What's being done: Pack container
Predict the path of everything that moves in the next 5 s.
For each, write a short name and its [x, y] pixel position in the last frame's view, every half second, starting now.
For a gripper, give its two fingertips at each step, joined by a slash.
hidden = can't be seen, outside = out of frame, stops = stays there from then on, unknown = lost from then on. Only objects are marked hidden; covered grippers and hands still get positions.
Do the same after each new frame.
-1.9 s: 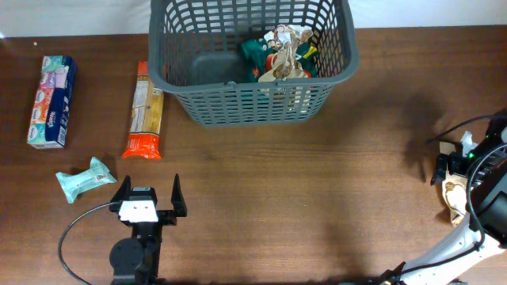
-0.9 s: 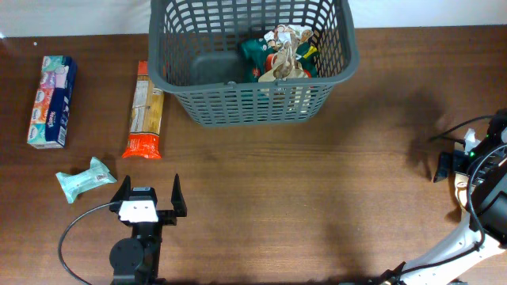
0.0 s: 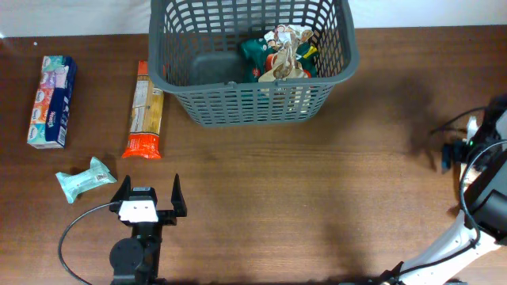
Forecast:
robot's right gripper: [447, 171]/[488, 178] [472, 160]/outside [473, 165]/outside [455, 173]/[495, 183] [456, 174]/[497, 183] [470, 180]/outside [467, 177]/outside [479, 181]/outside [473, 182]/outside [468, 183]/[505, 199] [479, 185]/[480, 185]

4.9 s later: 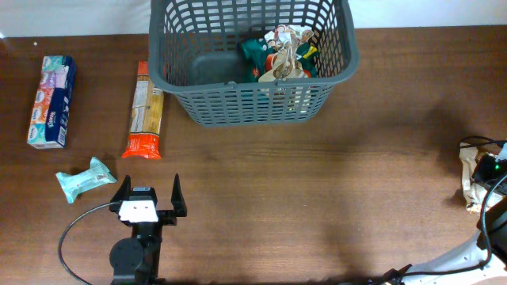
beige and brown food pouch: [484, 177] [473, 166] [467, 143] [481, 72] [417, 21] [305, 8] [285, 33] [276, 48] [278, 51] stops
robot's right gripper: [475, 184]/[482, 187] [477, 180]/[477, 180] [461, 137]/[461, 137] [479, 62]/[479, 62] outside outside [276, 32]/[276, 32] [274, 59]/[283, 54] [266, 39]/[296, 19] outside [505, 17]/outside

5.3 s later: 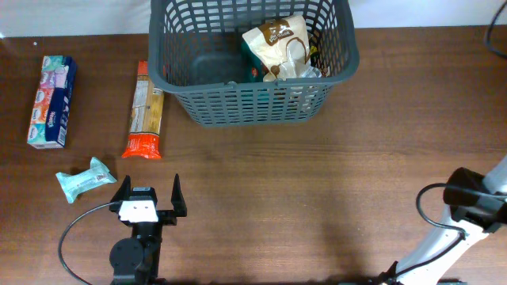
robot's left gripper: [131, 177]/[174, 175] [128, 176]/[171, 173] [117, 173]/[162, 168] [63, 125]/[118, 118] [73, 88]/[117, 90] [48, 78]/[99, 76] [69, 83]/[119, 84] [7, 103]/[57, 92] outside/[40, 104] outside/[27, 79] [23, 99]/[65, 94]

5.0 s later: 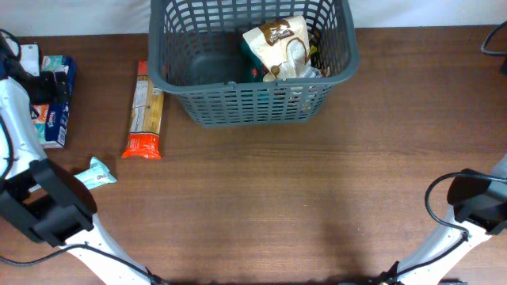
multicolour tissue multipack: [52, 101] [52, 101] [52, 101] [52, 101] [52, 101] [52, 101] [52, 101] [53, 99] [53, 97] [55, 93] [39, 22]
robot's left gripper: [21, 98]/[65, 93] [23, 106]/[65, 100] [10, 122]/[51, 114] [38, 130]/[75, 125] [30, 134]/[69, 129] [23, 135]/[63, 131] [34, 147]/[70, 141] [32, 144]/[68, 138] [49, 135]/[55, 134] [54, 129]/[61, 127] [35, 60]/[45, 59]

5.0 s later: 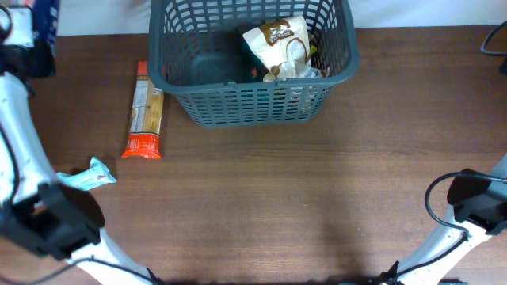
multicolour tissue multipack: [38, 17] [84, 8] [165, 12] [201, 16] [220, 26] [228, 36] [228, 47] [228, 52] stops
robot's left gripper: [33, 57]/[43, 56] [113, 28]/[122, 29] [188, 28]/[196, 32] [195, 37]/[203, 41] [200, 52]/[207, 55] [200, 67]/[210, 71] [191, 64]/[219, 74] [178, 24]/[213, 38] outside [33, 55]/[82, 43] [71, 90]/[110, 79]

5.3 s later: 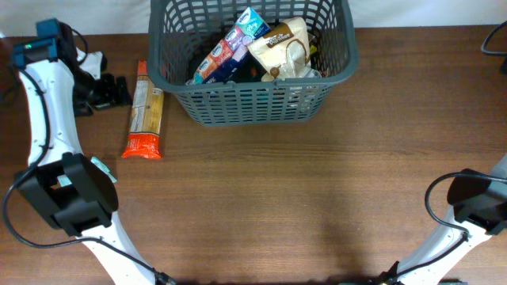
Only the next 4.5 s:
orange spaghetti packet: [146, 110] [146, 110] [146, 110] [146, 110] [146, 110] [146, 109] [146, 106] [120, 64] [110, 22] [131, 10]
robot's left gripper: [97, 112]/[131, 104] [108, 112]/[140, 110] [130, 100]/[162, 103] [129, 105]/[162, 110] [134, 113]/[164, 117] [141, 114]/[157, 116] [147, 113]/[148, 114] [124, 73]/[126, 72] [103, 21]/[105, 21] outside

